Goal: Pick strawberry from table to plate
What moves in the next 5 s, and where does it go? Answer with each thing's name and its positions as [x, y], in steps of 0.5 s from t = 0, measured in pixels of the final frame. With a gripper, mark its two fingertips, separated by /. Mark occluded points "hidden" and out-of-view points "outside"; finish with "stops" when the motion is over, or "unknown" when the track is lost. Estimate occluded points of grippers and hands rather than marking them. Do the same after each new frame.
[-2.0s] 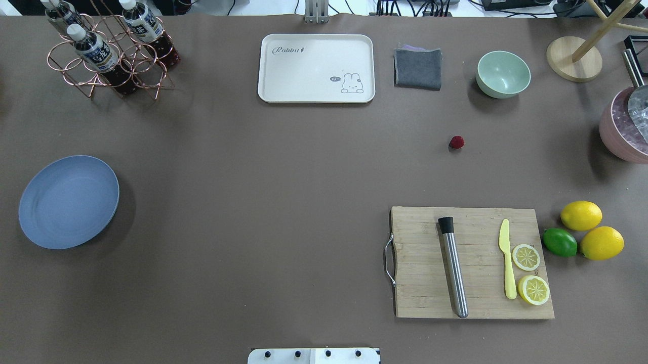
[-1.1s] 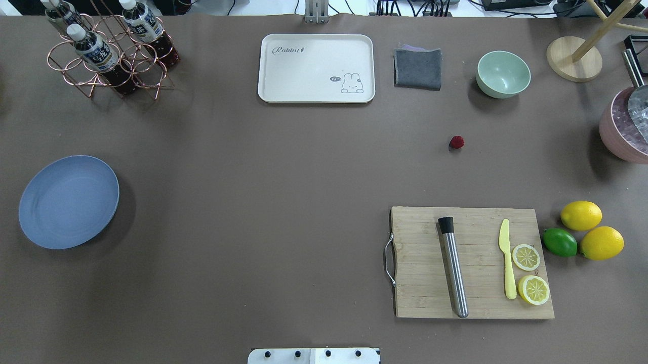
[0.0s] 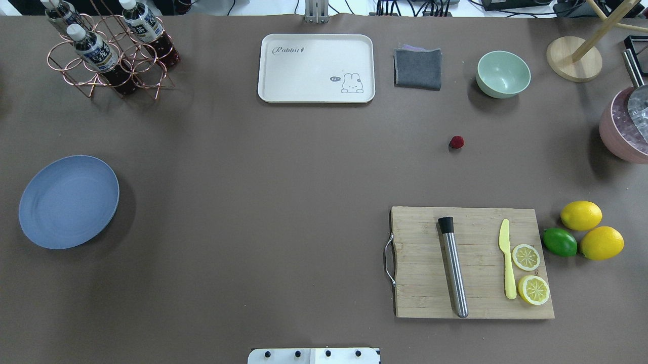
robot's right gripper: outside outside outside outside outside outside outside outside outside [646, 94]/outside [600, 91]/[636, 86]

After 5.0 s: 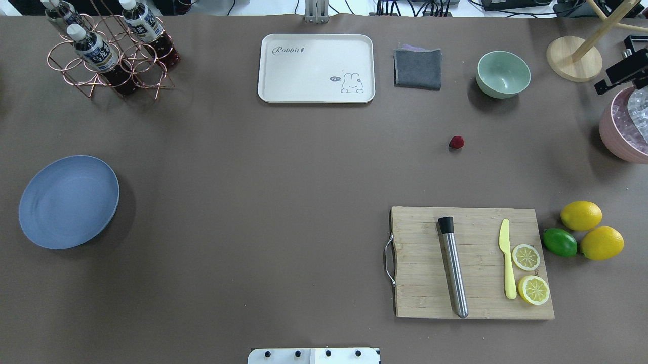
blue plate: [69, 201] [69, 201] [69, 201] [69, 201] [70, 202] [81, 198] [100, 179] [153, 146] [225, 148] [282, 174] [316, 202]
robot's left gripper: outside outside [9, 155]/[39, 154] [21, 171]/[48, 173] [33, 180]/[42, 181] [41, 187]/[42, 187] [57, 177]/[58, 177] [110, 140]/[111, 140] [178, 150]/[179, 149] [237, 176]/[238, 176] [266, 207]/[267, 206]
robot's right gripper: [599, 90]/[635, 86] [563, 90]/[601, 90] [541, 94]/[580, 96] [539, 95]/[577, 97] [539, 94]/[577, 97] [538, 93]/[576, 96] [535, 91]/[574, 94] [521, 94]/[559, 98] [489, 114]/[527, 114] [473, 129]/[509, 127] [466, 139]/[501, 137]

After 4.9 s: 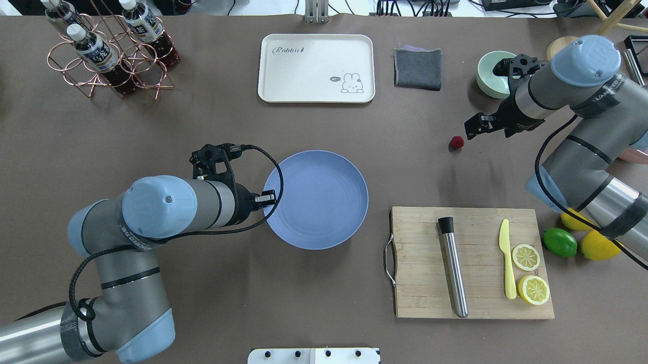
blue plate: [316, 199] [318, 209] [321, 218] stops
red strawberry: [457, 143] [457, 143] [457, 143] [457, 143] [457, 143] [458, 143] [455, 131] [442, 125] [421, 125] [381, 141] [351, 161]
robot's left gripper: [263, 202]/[265, 202] [268, 213]/[269, 213] [267, 217]/[274, 216] [249, 206]/[284, 199] [247, 200]/[283, 193] [244, 192]/[280, 184] [223, 164]/[260, 156] [192, 137]/[230, 134] [168, 136]/[205, 134] [116, 132]/[152, 137] [55, 127]/[90, 137]
robot's right gripper: [469, 137]/[504, 134] [454, 143]/[489, 141] [447, 144]/[481, 142] [443, 142]/[477, 140] [441, 140]/[474, 138] [450, 142]/[465, 141] [449, 131]/[461, 131] [439, 123]/[452, 123] [414, 125]/[428, 125] [373, 138]/[387, 139] [337, 171]/[351, 172]

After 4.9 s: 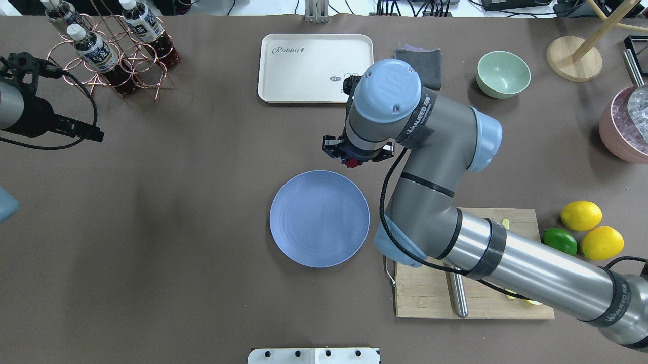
red strawberry: [351, 161] hidden hidden hidden [311, 219] stops
robot's left gripper: [65, 128]/[101, 137] [41, 124]/[76, 134] [32, 121]/[68, 131] [25, 125]/[62, 134] [20, 126]/[57, 135] outside/[23, 137] outside outside outside outside outside
robot's right gripper: [344, 160]/[358, 162] [322, 204]/[336, 205] [317, 222]/[330, 222] [311, 220]/[324, 220] [302, 215]/[330, 216] [344, 185]/[385, 188] [473, 151]/[517, 147] [586, 140]/[630, 131] outside outside outside

